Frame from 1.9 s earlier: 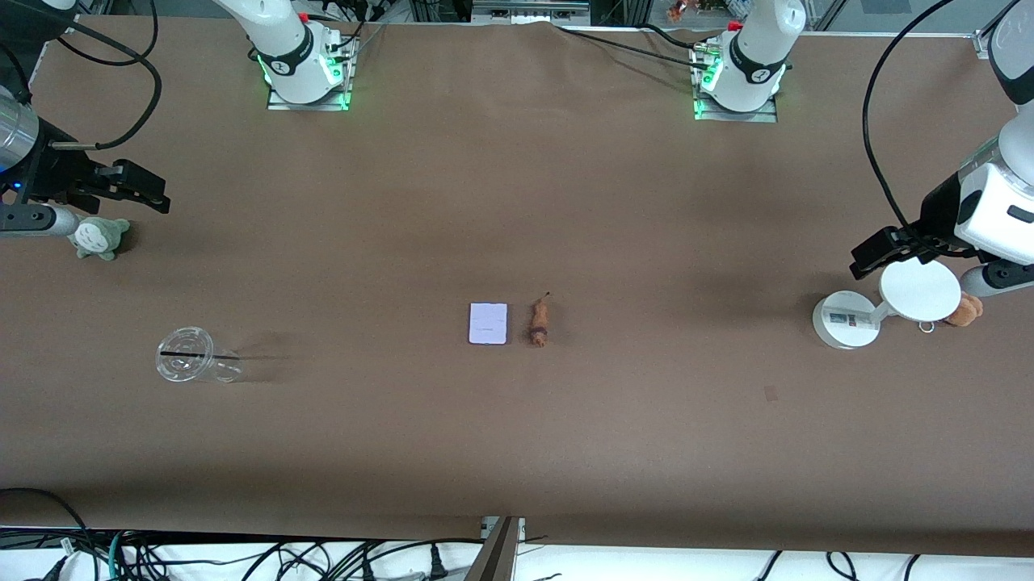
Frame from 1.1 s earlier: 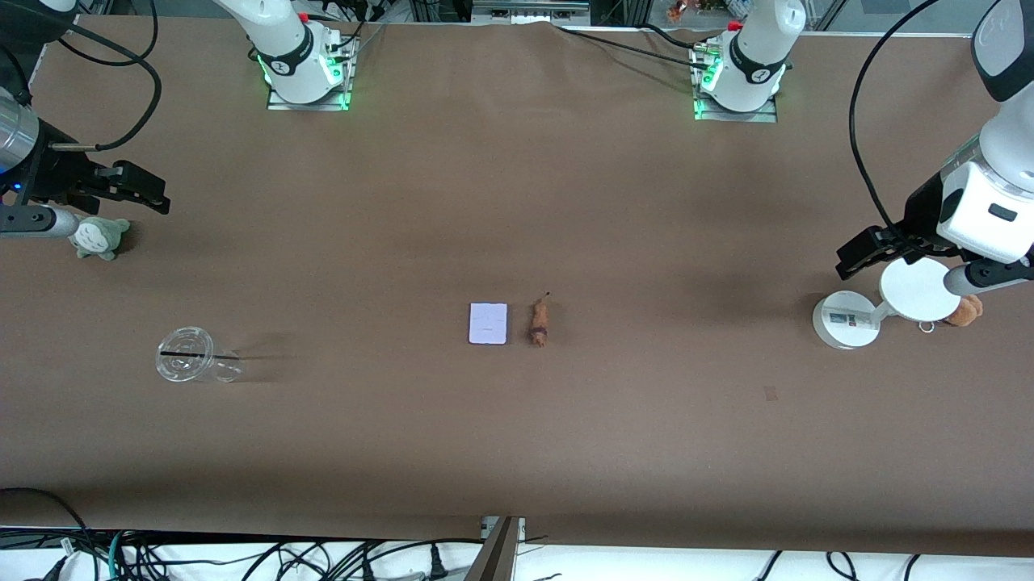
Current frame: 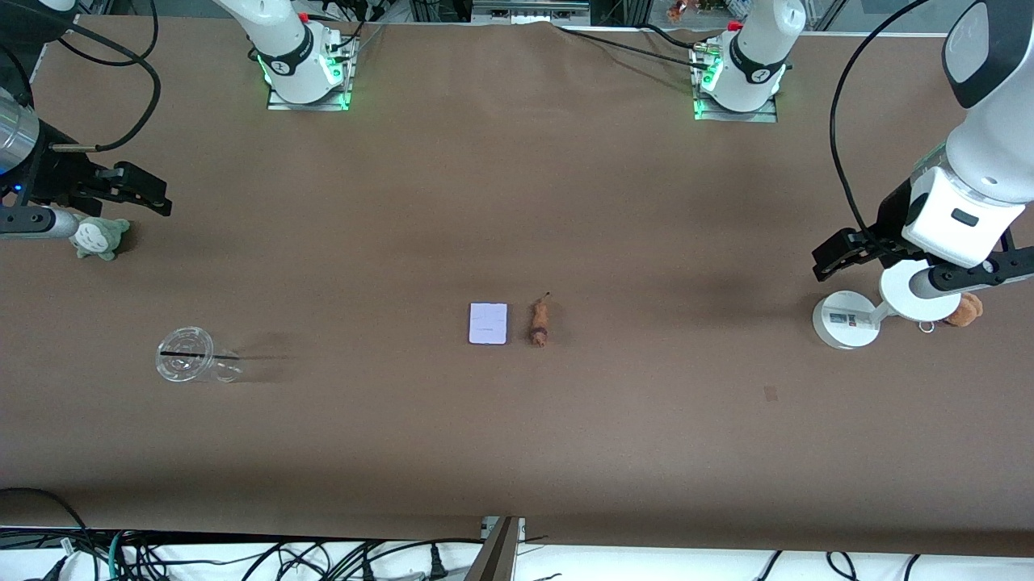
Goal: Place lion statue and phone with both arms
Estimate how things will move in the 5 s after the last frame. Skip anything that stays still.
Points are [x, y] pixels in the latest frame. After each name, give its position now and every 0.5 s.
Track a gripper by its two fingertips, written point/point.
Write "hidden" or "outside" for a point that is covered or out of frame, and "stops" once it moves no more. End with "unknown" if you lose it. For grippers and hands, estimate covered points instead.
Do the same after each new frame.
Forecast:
robot's left gripper: [819, 274]/[879, 262] [804, 271]/[865, 261] [805, 271]/[866, 261] [804, 271]/[865, 261] [788, 274]/[849, 265] [680, 301]/[738, 298] [548, 335]/[598, 332] [509, 326]/[555, 325] [519, 335]/[564, 336] [524, 328]/[563, 329] [534, 330]/[551, 330]
robot's right gripper: [103, 211]/[167, 210] [106, 211]/[169, 210] [106, 213]/[169, 212] [107, 214]/[170, 213] [108, 214]/[171, 213] [108, 214]/[171, 213] [108, 215]/[171, 213] [109, 215]/[172, 213] [115, 217]/[177, 215] [115, 218]/[177, 216] [136, 231]/[195, 230]

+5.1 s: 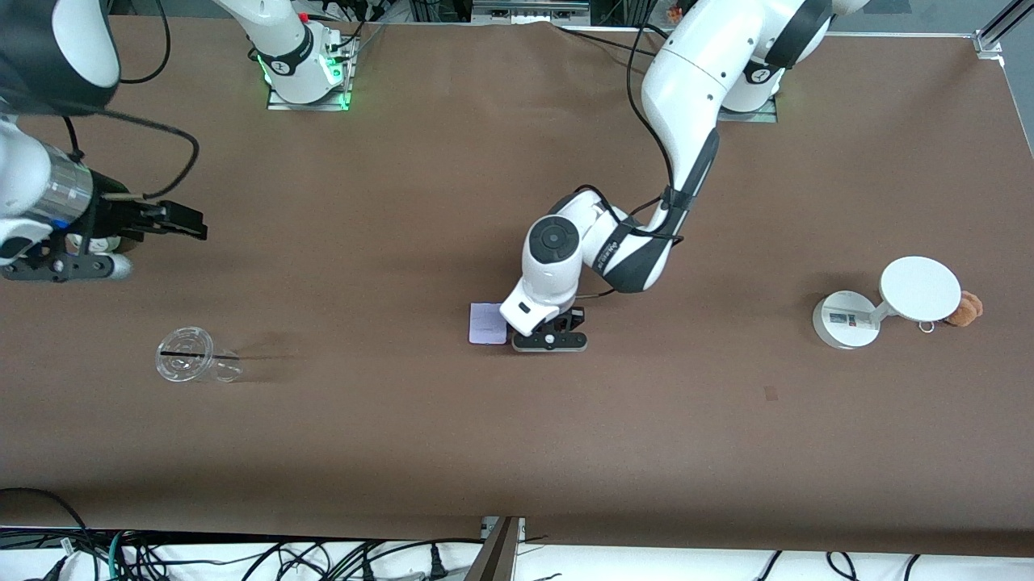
brown lion statue: hidden hidden [709, 344] [779, 339] stops
lavender phone: [488, 323] [488, 323] [488, 323] [488, 323] [488, 323] hidden hidden hidden hidden [372, 364] [317, 366]
robot's left gripper: [535, 331]/[552, 331] [599, 362]/[616, 361] [709, 354]/[727, 357] [785, 348]/[803, 353] [771, 341]/[788, 345] [768, 340]/[785, 344] [765, 340]/[782, 343] [759, 337]/[797, 343] [773, 339]/[821, 345] [794, 314]/[846, 321] [834, 287]/[895, 293]
robot's right gripper: [143, 235]/[201, 233] [217, 268]/[270, 268] [368, 303]/[416, 307] [451, 319]/[494, 321] [457, 326]/[499, 326] [469, 328]/[511, 327] [467, 330]/[508, 329] [469, 331]/[506, 329] [418, 357]/[455, 356] [348, 370]/[386, 370] [292, 372]/[330, 373]

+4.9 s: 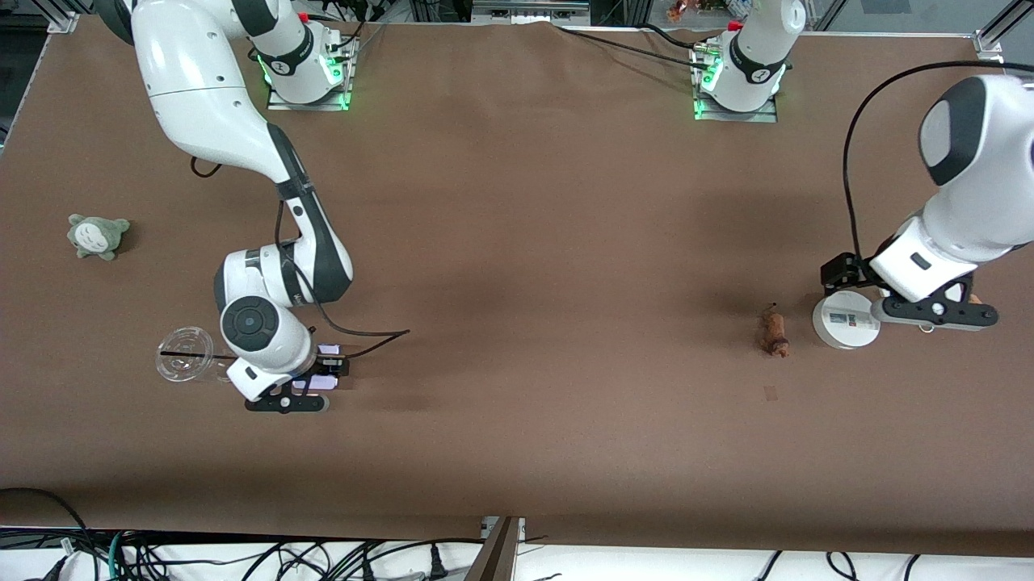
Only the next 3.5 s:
lavender phone: [320, 366] [297, 365] [288, 367] [283, 370] stops
robot's left gripper: [829, 290]/[890, 295] [874, 259]/[942, 263] [921, 258]/[992, 257] [929, 239]/[996, 236] [915, 223]/[982, 221] [908, 230]/[974, 228] stops
robot's right gripper: [294, 372]/[333, 373] [271, 369]/[310, 371] [260, 371]/[299, 373] [259, 375]/[297, 376] [252, 382]/[298, 382] [207, 367]/[260, 367] [157, 276]/[218, 277] [111, 220]/[177, 222]

